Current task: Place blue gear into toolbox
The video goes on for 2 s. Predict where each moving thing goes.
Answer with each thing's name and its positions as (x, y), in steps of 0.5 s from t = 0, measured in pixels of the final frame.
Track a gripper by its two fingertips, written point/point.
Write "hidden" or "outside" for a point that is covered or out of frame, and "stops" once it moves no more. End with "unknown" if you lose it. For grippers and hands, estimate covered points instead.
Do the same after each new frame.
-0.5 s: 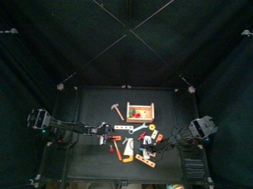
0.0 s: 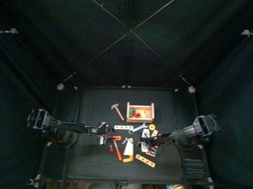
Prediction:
blue gear: (140, 143) (139, 125) (139, 117) (139, 115) hidden
right gripper: (140, 145)/(140, 140) (137, 126)/(139, 122) (138, 118)/(140, 114) (137, 117)/(140, 112) (136, 118)/(141, 110)

